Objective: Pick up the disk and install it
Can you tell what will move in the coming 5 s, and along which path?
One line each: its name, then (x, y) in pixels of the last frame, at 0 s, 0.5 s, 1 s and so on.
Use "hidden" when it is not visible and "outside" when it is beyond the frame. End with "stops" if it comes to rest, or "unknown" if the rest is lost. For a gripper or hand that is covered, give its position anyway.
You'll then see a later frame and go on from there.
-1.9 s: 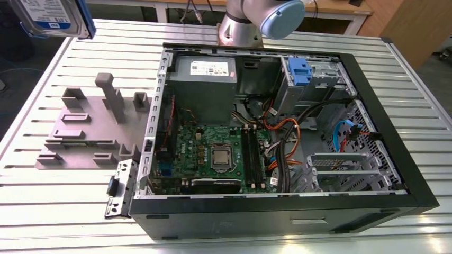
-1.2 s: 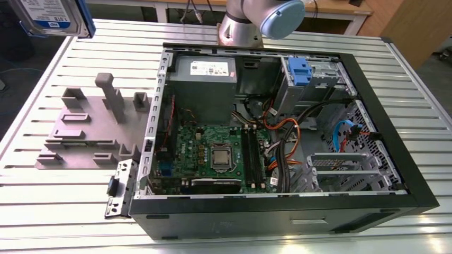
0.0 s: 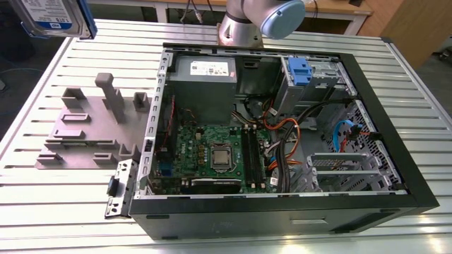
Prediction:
hard disk in blue caddy: (54, 14) (53, 15) (53, 16) (56, 16) (58, 16) (60, 16) (62, 16) (63, 16) stops

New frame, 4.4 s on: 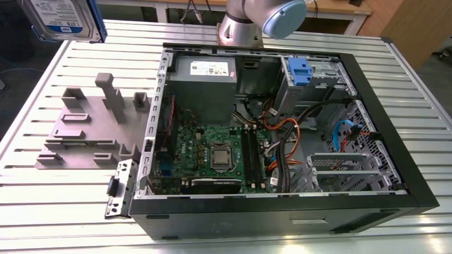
hard disk in blue caddy: (64, 16) (65, 16) (66, 17) (67, 17) (68, 17) (69, 17) (71, 18) (74, 18) (76, 18) stops

